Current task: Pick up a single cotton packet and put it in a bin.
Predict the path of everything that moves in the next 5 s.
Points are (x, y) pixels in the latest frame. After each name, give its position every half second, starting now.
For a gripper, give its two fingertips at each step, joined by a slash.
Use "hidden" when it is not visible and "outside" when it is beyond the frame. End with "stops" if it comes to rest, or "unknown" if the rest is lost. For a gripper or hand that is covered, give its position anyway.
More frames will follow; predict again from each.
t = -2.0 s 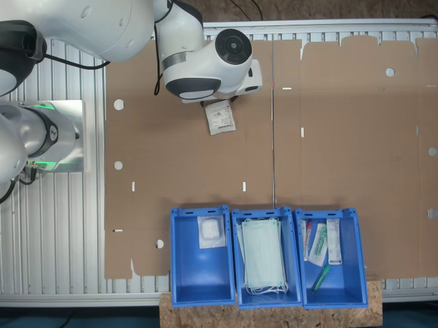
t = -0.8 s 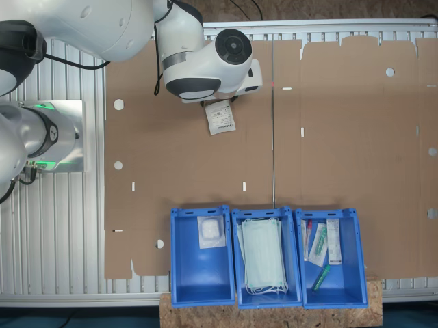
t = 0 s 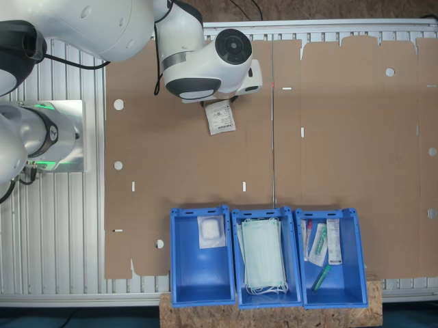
robot gripper: (203, 106)/(232, 101) (203, 106)/(232, 101) (203, 107)/(232, 102) (203, 108)/(232, 104) (203, 111)/(232, 107) (204, 117)/(233, 113) (204, 120)/(233, 115) (205, 123)/(233, 118) stops

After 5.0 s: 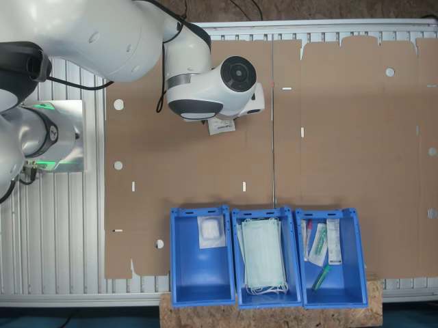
robot gripper: (205, 124)/(233, 119) (205, 124)/(233, 119) (205, 124)/(233, 119) (205, 124)/(233, 119) (211, 123)/(227, 120) (216, 122)/(221, 121) (216, 122)/(221, 121) (219, 122)/(224, 121) (222, 123)/(227, 122) (222, 137)/(227, 137) (218, 173)/(223, 172)

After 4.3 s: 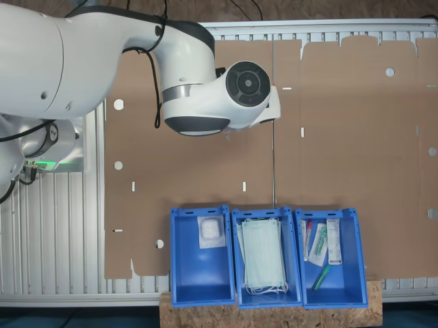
robot gripper: (224, 123)/(229, 122) (220, 159)/(224, 158) (216, 194)/(220, 194) (211, 230)/(216, 230) (211, 232)/(216, 232) (211, 234)/(216, 234) (211, 236)/(216, 236) stops

